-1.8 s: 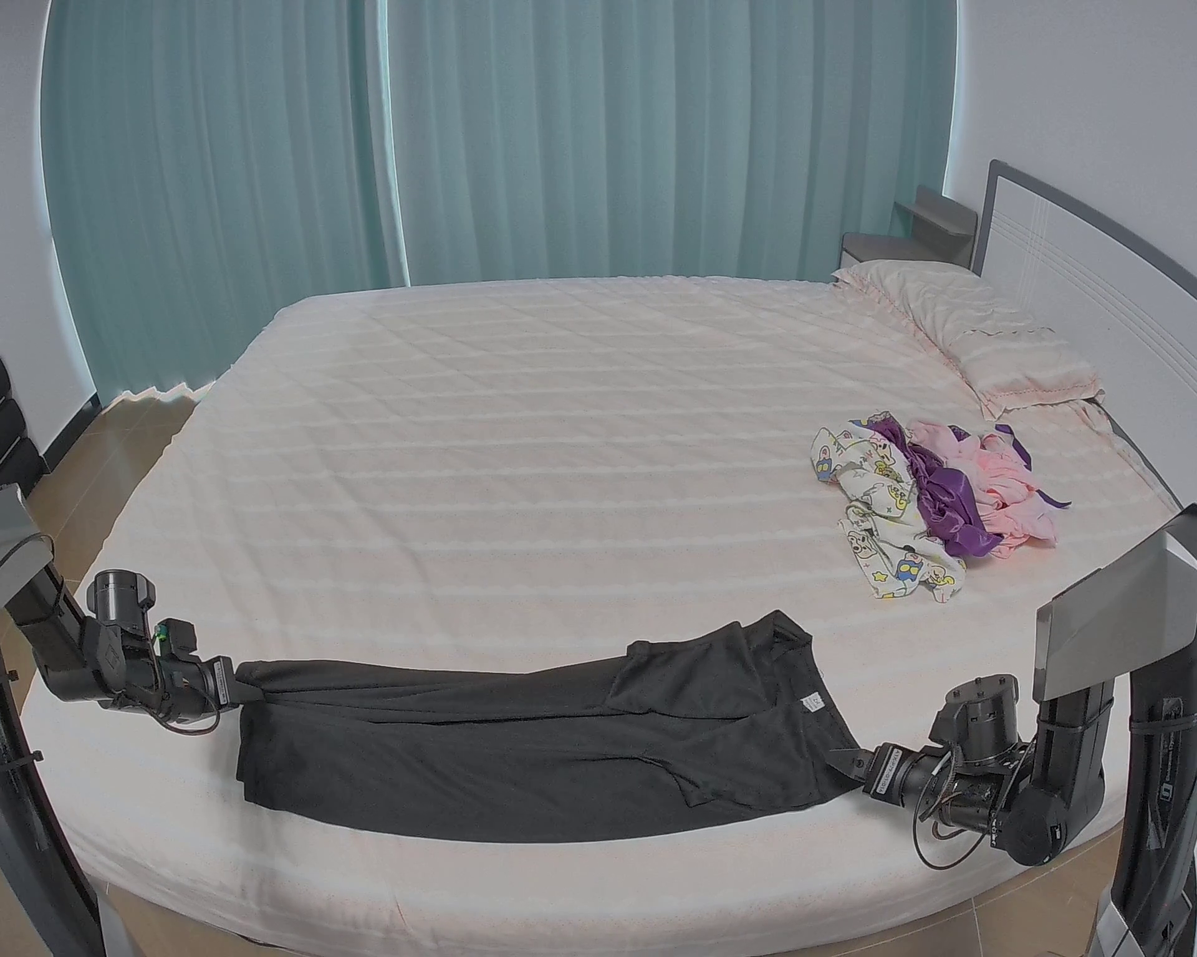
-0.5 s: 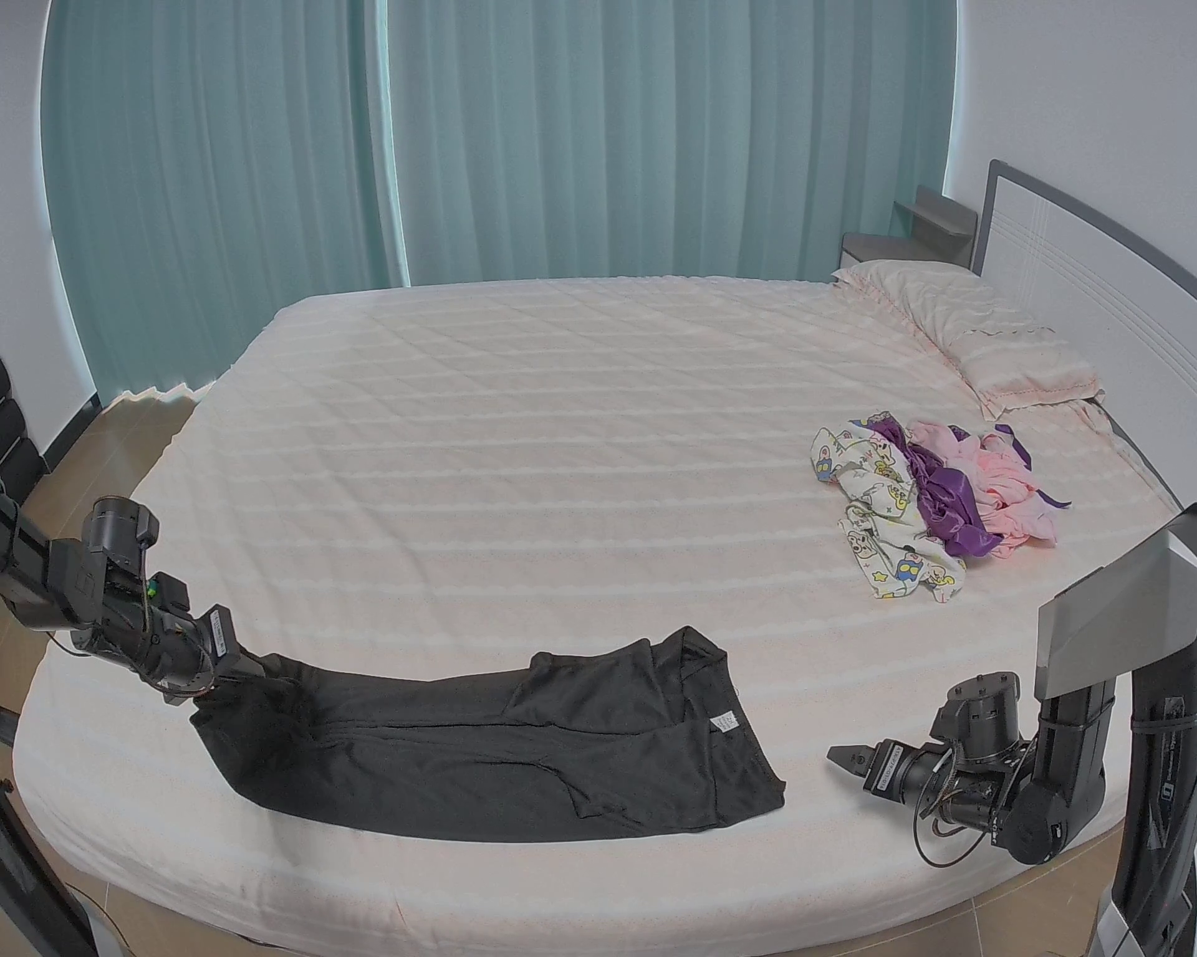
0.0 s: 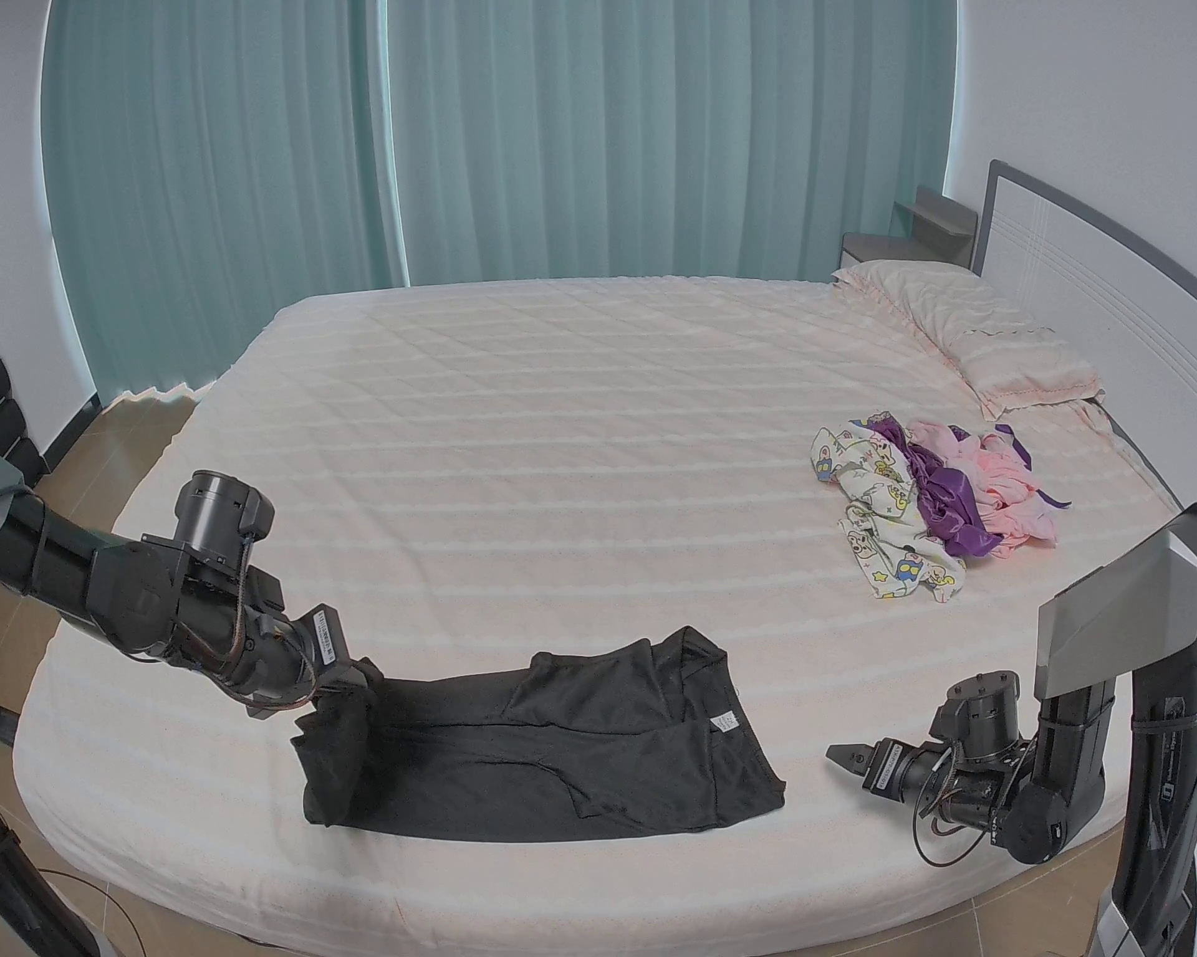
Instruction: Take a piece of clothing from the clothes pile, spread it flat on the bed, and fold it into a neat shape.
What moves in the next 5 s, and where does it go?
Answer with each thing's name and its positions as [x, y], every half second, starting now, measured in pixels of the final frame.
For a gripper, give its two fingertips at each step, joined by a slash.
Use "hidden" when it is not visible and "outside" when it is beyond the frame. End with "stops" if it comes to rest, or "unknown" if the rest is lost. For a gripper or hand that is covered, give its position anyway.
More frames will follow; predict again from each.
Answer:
black trousers: [546, 746] [537, 744] [479, 748] [449, 753] [449, 755] [449, 755] [458, 740] [468, 725] [541, 728] [588, 739] [593, 765]
robot's left gripper: [359, 687]/[365, 684] [416, 683]/[422, 680] [451, 679]/[457, 676] [496, 664]/[502, 661] [499, 696]/[581, 652] [480, 684]/[559, 624] [433, 764]/[503, 700] [400, 756]/[449, 677] [385, 755]/[430, 674] [378, 744]/[419, 663] [375, 747]/[415, 667]

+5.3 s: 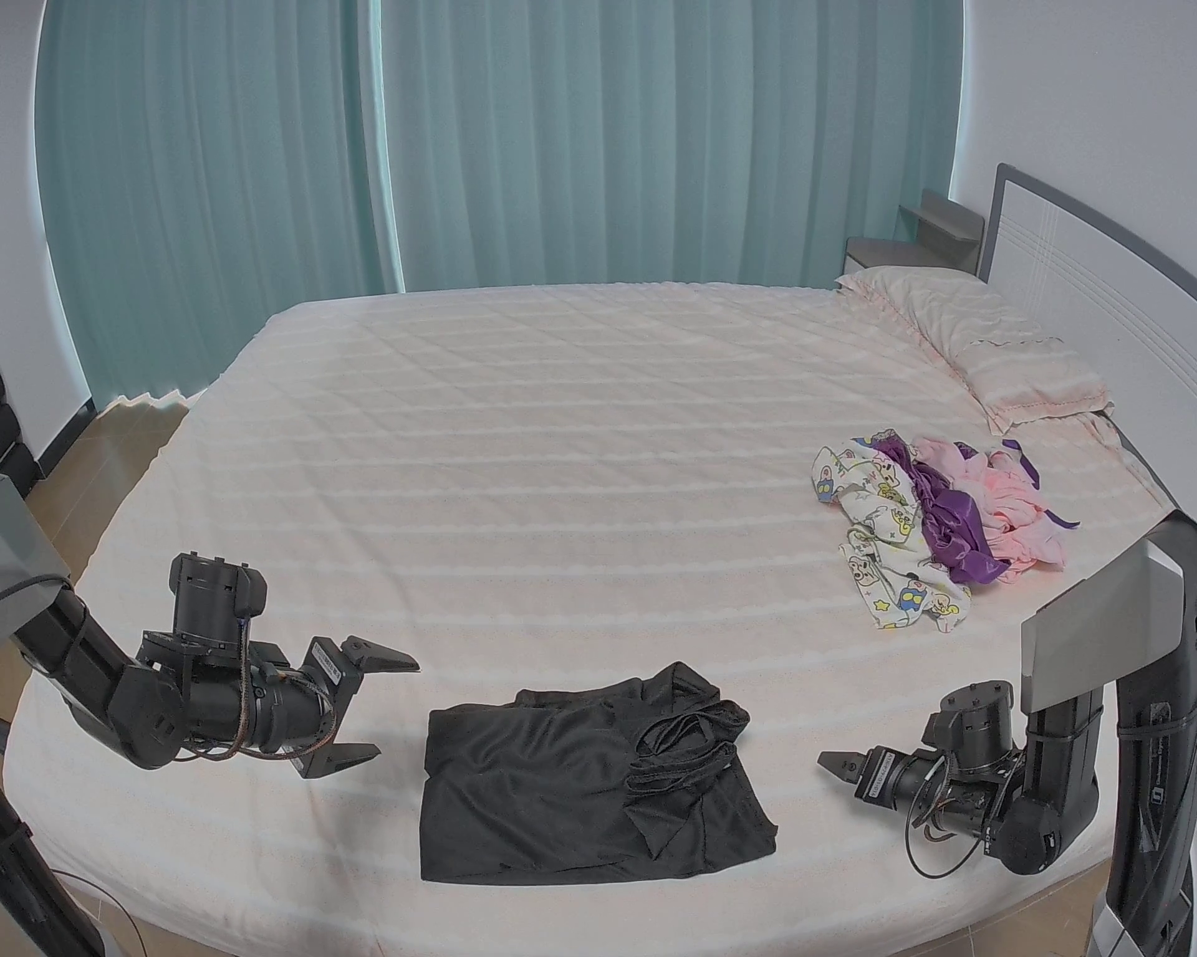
black trousers: [593, 783] [612, 789] [630, 796] [630, 812] stops
robot's right gripper: [824, 755]/[888, 776] [822, 755]/[886, 776] [824, 750]/[887, 771] [793, 730]/[862, 744] [697, 719]/[781, 705] [663, 743]/[745, 701] [682, 759]/[758, 707] [732, 715]/[809, 679] [745, 674]/[818, 668] [742, 673]/[814, 678] [670, 783]/[758, 765]

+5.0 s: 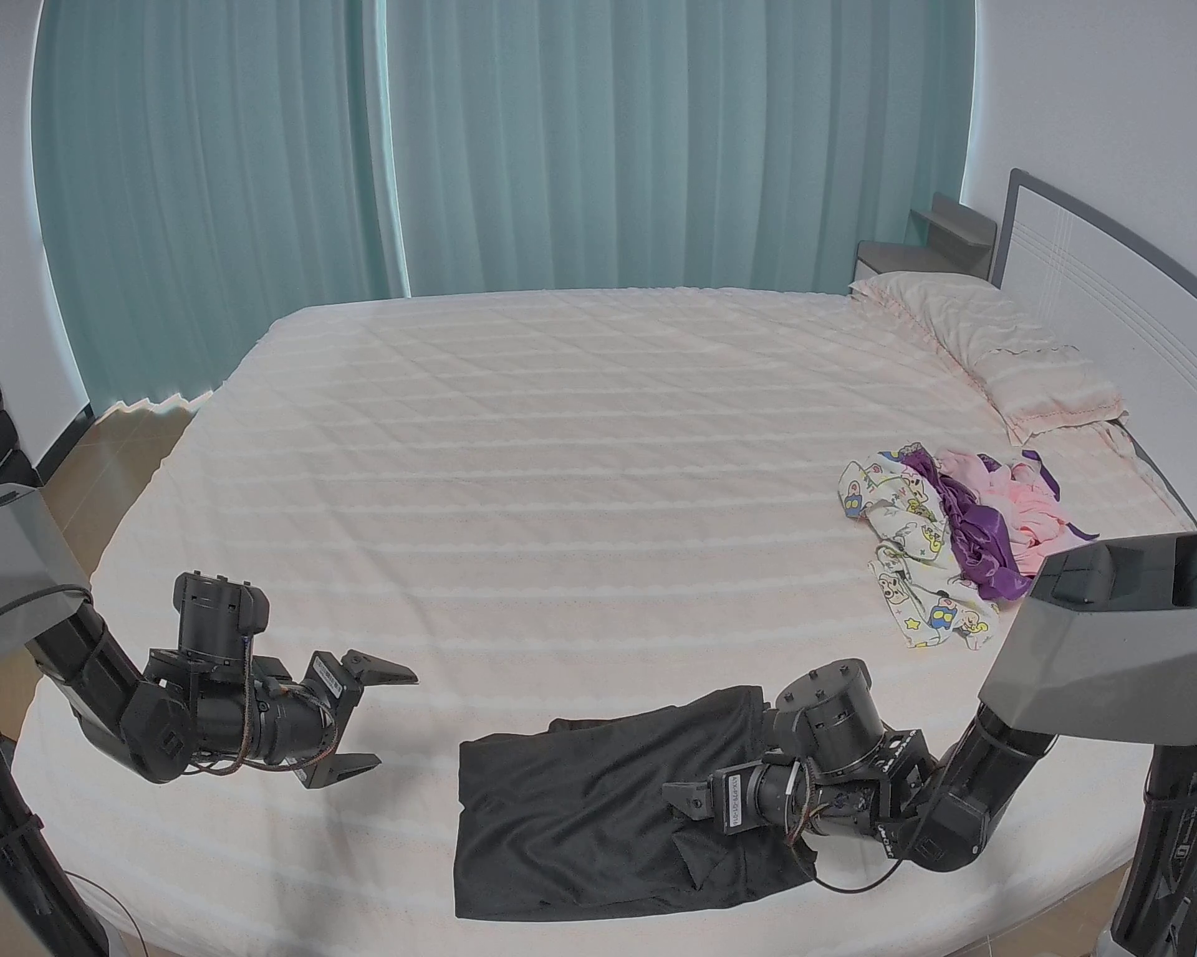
robot's right gripper: [670, 783]/[758, 765] [696, 803]/[725, 793] [761, 822]/[766, 820] [784, 838]/[810, 828] [780, 827]/[860, 803] [735, 847]/[814, 835] [784, 859]/[789, 858] [802, 873]/[813, 871] [776, 818]/[849, 809] [746, 705]/[809, 720] [737, 698]/[750, 702]

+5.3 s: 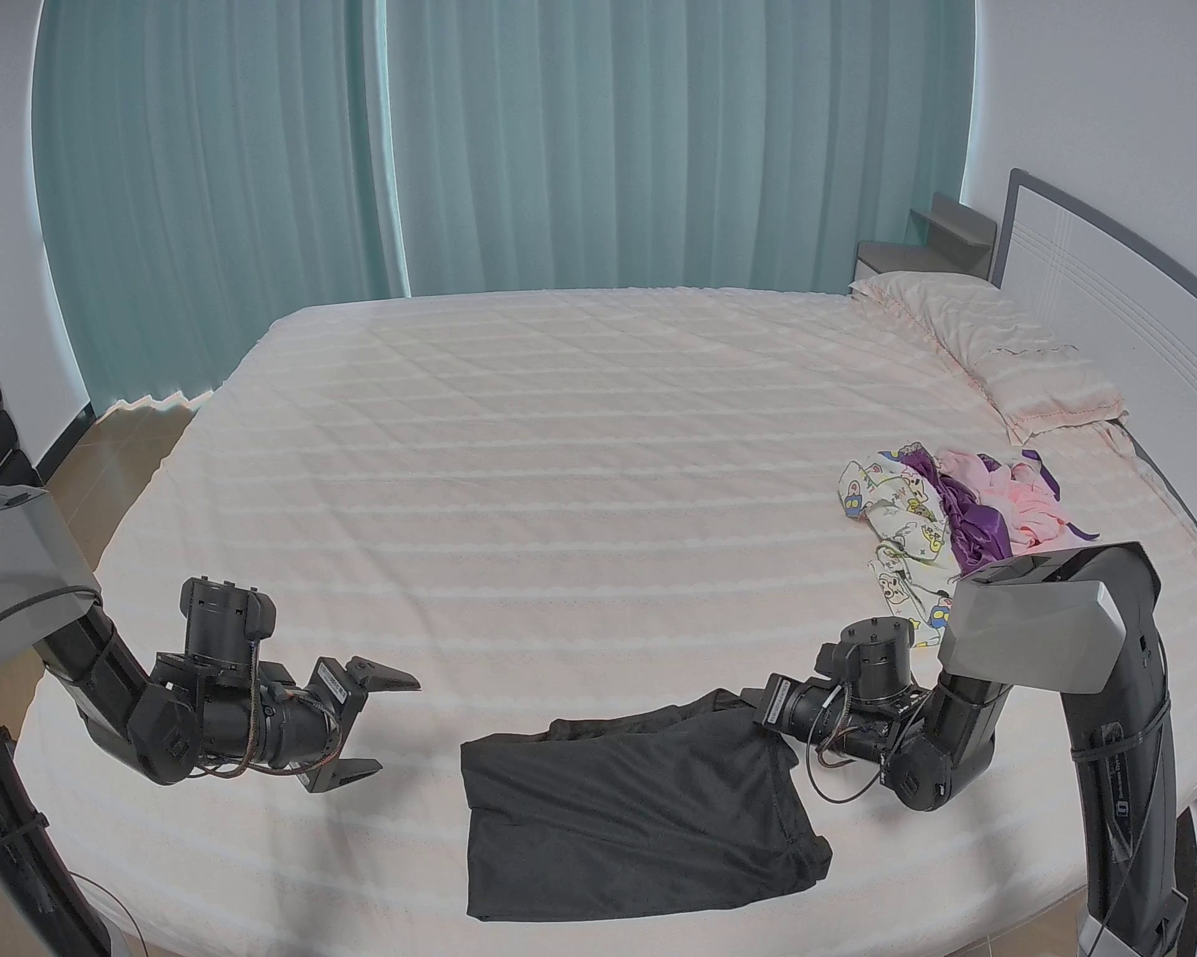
black trousers: [636, 815] [644, 807] [647, 804] [647, 802] [645, 777] [641, 730] stops
robot's right gripper: [746, 689]/[749, 690] [755, 653]/[759, 654] [757, 642]/[760, 643] [752, 636]/[805, 663] [770, 752]/[824, 770] [761, 775]/[814, 788] [771, 763]/[804, 771] [807, 793]/[810, 793] [797, 789]/[842, 790] [788, 652]/[834, 676] [736, 599]/[781, 631]

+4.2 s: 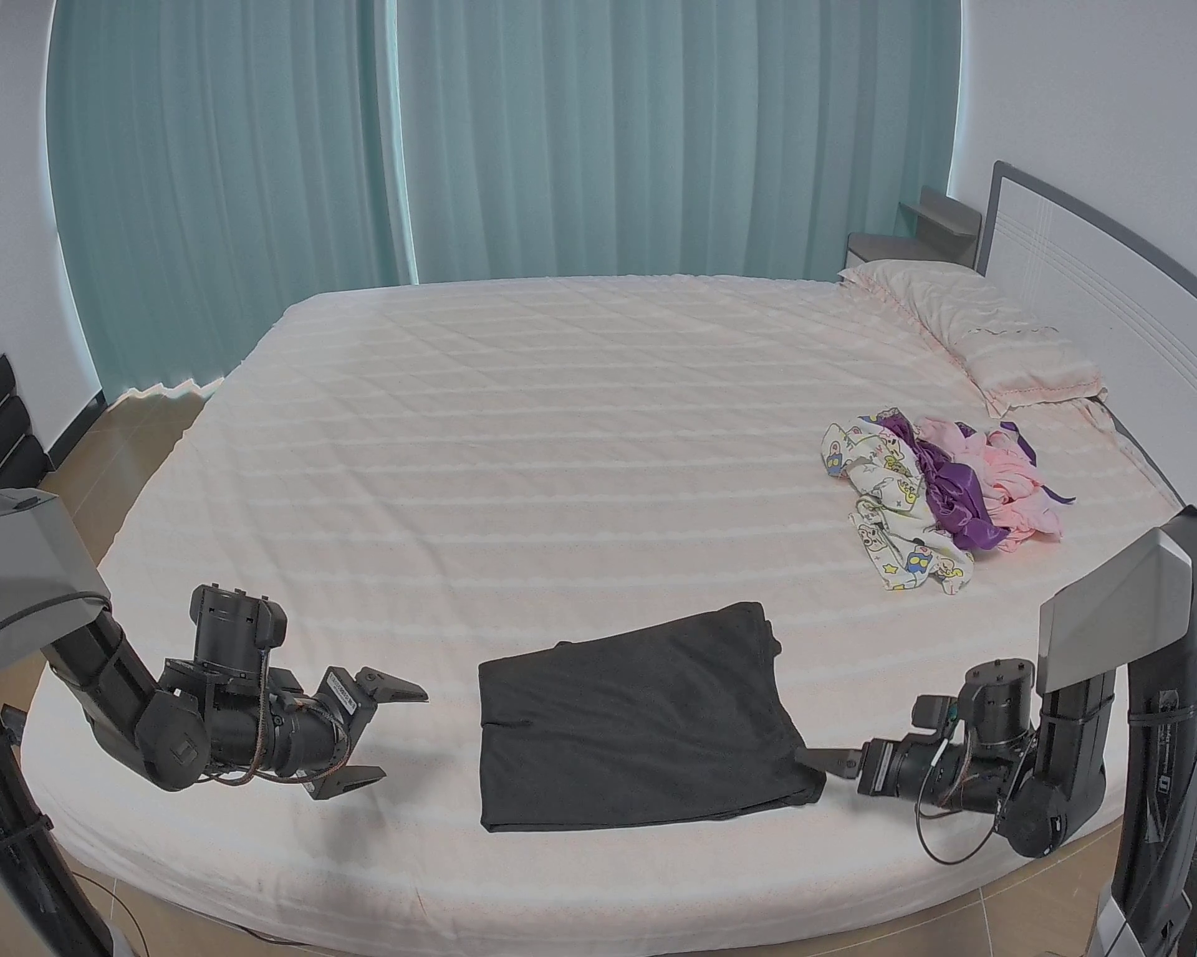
black trousers: [645, 727] [645, 727] [645, 727] [649, 723] [649, 725] [649, 733] [650, 753] [651, 767] stops
robot's left gripper: [382, 771]/[424, 696] [382, 771]/[424, 697] [382, 772]/[423, 697] [382, 772]/[424, 698] [382, 772]/[424, 698] [382, 762]/[423, 688] [389, 772]/[433, 701] [392, 777]/[445, 714] [415, 768]/[489, 736] [464, 765]/[537, 747] [482, 773]/[555, 771]
robot's right gripper: [800, 749]/[855, 755] [768, 609]/[814, 640] [747, 613]/[762, 623] [767, 606]/[770, 608] [760, 597]/[795, 622] [776, 621]/[824, 655] [774, 646]/[823, 678] [762, 684]/[814, 705] [749, 727]/[803, 736] [745, 739]/[800, 746] [744, 741]/[799, 747]

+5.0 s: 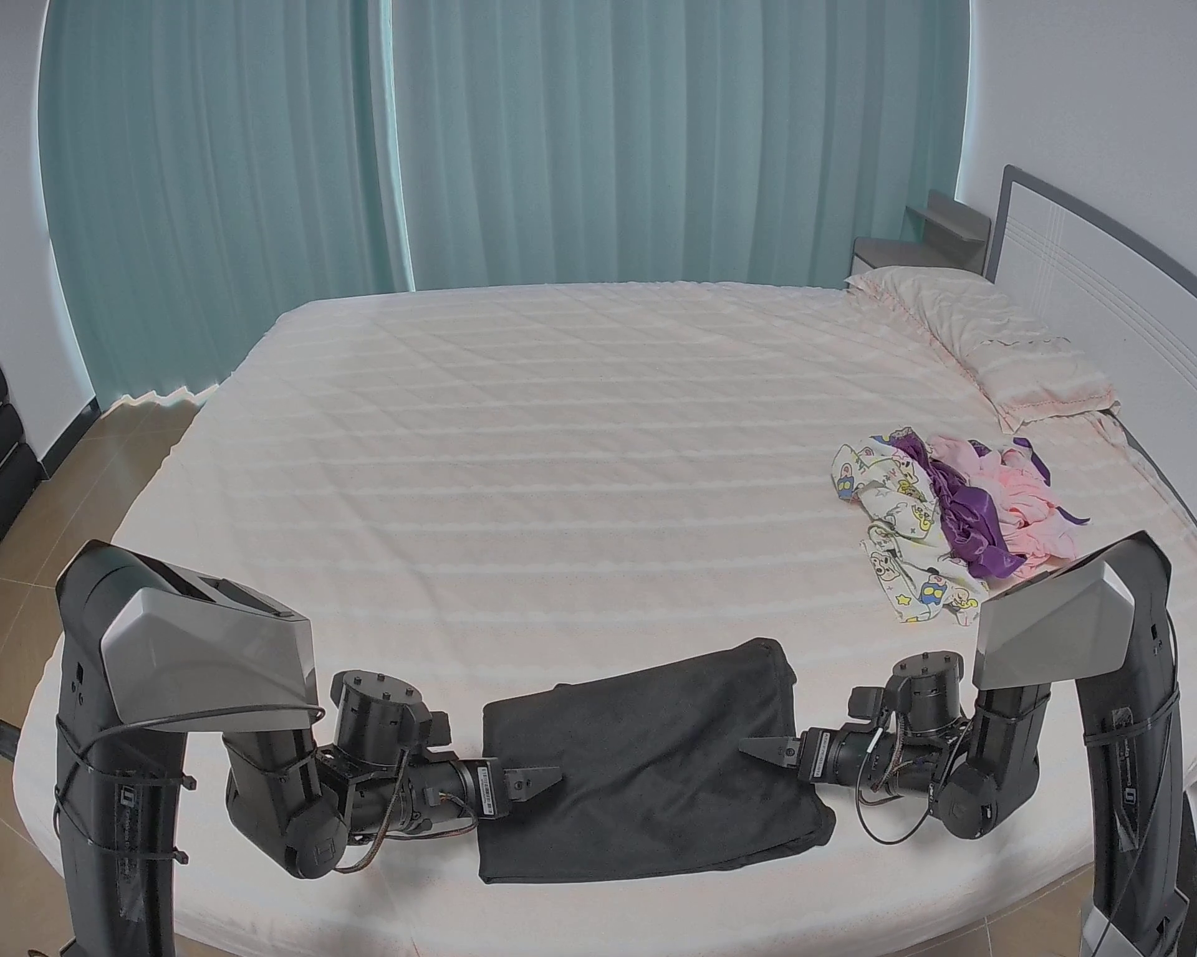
robot's left gripper: [482, 773]/[555, 771] [486, 776]/[559, 781] [492, 770]/[564, 775] [509, 770]/[581, 779] [492, 767]/[564, 774] [505, 769]/[576, 776] [507, 763]/[577, 769] [508, 764]/[578, 767] [537, 766]/[548, 766] [543, 760]/[548, 759] [547, 755]/[552, 754]
robot's right gripper: [744, 741]/[799, 747] [741, 740]/[796, 746] [739, 741]/[794, 747] [729, 735]/[783, 739] [728, 738]/[782, 742] [733, 734]/[787, 737] [755, 733]/[810, 735] [711, 746]/[767, 741] [733, 748]/[737, 747] [739, 742]/[743, 742] [752, 736]/[755, 736]

